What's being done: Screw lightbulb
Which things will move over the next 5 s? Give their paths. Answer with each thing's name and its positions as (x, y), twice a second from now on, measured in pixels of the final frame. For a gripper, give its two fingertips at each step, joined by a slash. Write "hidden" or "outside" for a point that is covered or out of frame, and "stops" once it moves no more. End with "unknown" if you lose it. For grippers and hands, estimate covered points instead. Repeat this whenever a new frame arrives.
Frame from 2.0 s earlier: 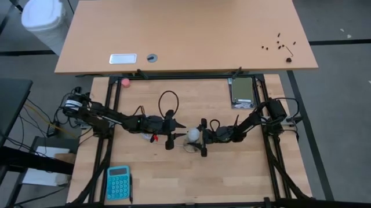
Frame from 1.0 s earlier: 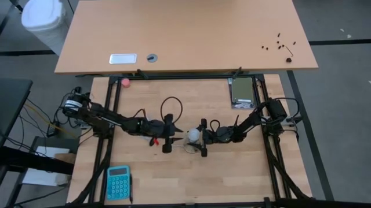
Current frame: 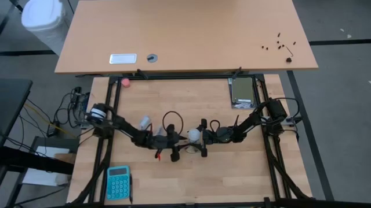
robot's left gripper: (187, 139)/(189, 145) (187, 141)/(188, 147) (190, 139)/(192, 147) (192, 137)/(196, 150) (193, 137)/(196, 146) stops
robot's right gripper: (187, 143)/(188, 132) (187, 143)/(188, 132) (187, 143)/(188, 132) (187, 143)/(188, 132) (187, 143)/(188, 132) (187, 144)/(188, 132) (188, 143)/(189, 132) (189, 144)/(190, 133) (191, 143)/(191, 136) (194, 140)/(195, 134) (194, 141)/(195, 135)

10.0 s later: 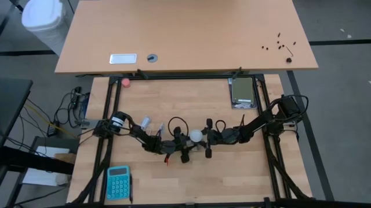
white light bulb: (196, 136) (197, 138) (194, 136) (191, 136) (192, 138) (192, 139) (192, 141) (192, 141) (192, 142) (191, 142) (189, 142)
robot's left gripper: (193, 139)/(196, 146) (193, 139)/(196, 146) (193, 139)/(196, 146) (193, 139)/(196, 146) (193, 139)/(196, 146) (194, 141)/(196, 148) (194, 139)/(196, 148) (194, 139)/(196, 149) (193, 140)/(195, 150) (187, 137)/(189, 148) (187, 139)/(188, 150)

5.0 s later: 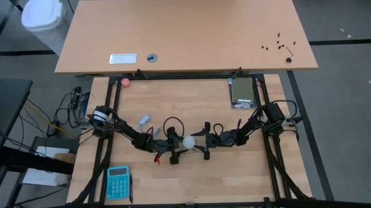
robot's left gripper: (187, 139)/(188, 150) (187, 137)/(189, 148) (186, 137)/(187, 147) (182, 137)/(183, 148) (185, 134)/(185, 145) (185, 133)/(185, 143) (184, 132)/(184, 141) (183, 131)/(184, 140) (182, 131)/(183, 140) (184, 135)/(184, 144) (183, 130)/(184, 140)

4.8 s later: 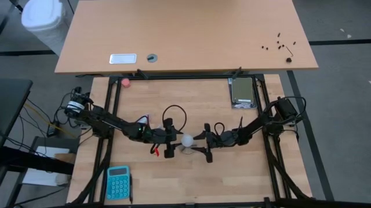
robot's left gripper: (183, 133)/(184, 143) (182, 130)/(184, 139) (180, 132)/(181, 141) (178, 142)/(177, 151) (175, 145)/(176, 156) (178, 145)/(180, 155) (180, 140)/(182, 150) (182, 141)/(184, 151) (183, 139)/(185, 149) (185, 138)/(187, 148) (187, 139)/(188, 148)
robot's right gripper: (191, 149)/(191, 140) (192, 151)/(192, 142) (191, 147)/(192, 139) (193, 143)/(194, 135) (193, 142)/(194, 134) (192, 140)/(194, 132) (190, 148)/(190, 139) stops

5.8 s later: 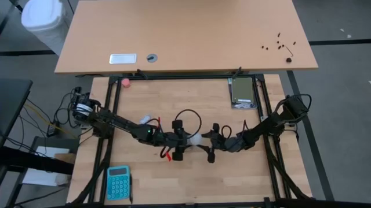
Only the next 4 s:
white light bulb: (194, 140) (190, 137) (187, 136) (186, 136) (185, 137) (186, 137) (186, 135) stops
robot's left gripper: (191, 136)/(192, 146) (189, 134)/(189, 144) (185, 131)/(185, 141) (185, 129)/(185, 139) (183, 130)/(184, 140) (182, 131)/(183, 140) (181, 133)/(182, 143) stops
robot's right gripper: (196, 144)/(197, 135) (192, 142)/(193, 133) stops

